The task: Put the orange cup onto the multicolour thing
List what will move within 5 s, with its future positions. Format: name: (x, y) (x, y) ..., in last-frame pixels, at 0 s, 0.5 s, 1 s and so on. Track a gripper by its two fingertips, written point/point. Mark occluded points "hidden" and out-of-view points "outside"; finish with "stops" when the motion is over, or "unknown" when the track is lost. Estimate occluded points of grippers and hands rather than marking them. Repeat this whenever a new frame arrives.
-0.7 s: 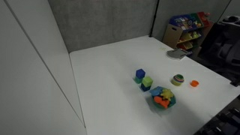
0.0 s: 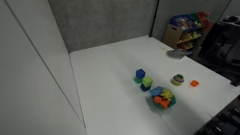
small orange cup: (194, 84) (194, 84) (194, 84) (194, 84) (194, 84) (194, 84) (194, 84) (194, 84) (194, 83) (192, 77) (187, 71)
gripper: outside (230, 34)/(222, 39) (224, 47)/(214, 51) (222, 55)/(212, 58) (220, 59)/(210, 62) (214, 70)/(204, 73) (205, 77)/(196, 80) (200, 80)/(192, 84) (197, 82)/(192, 84) (195, 76)/(190, 78) (189, 70)/(184, 72)

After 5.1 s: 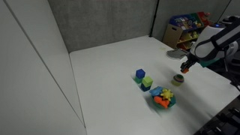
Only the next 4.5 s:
small orange cup: (185, 70) (182, 71) (180, 73) (181, 75) (181, 77) stops
gripper: (187, 69)/(182, 72) (184, 70)/(179, 72) (182, 72)/(178, 75) (182, 73)/(178, 75) (184, 75)/(179, 77) (187, 76)/(180, 80) (192, 71)/(185, 75) (203, 64)/(195, 68) (222, 57)/(211, 61) outside/(235, 51)

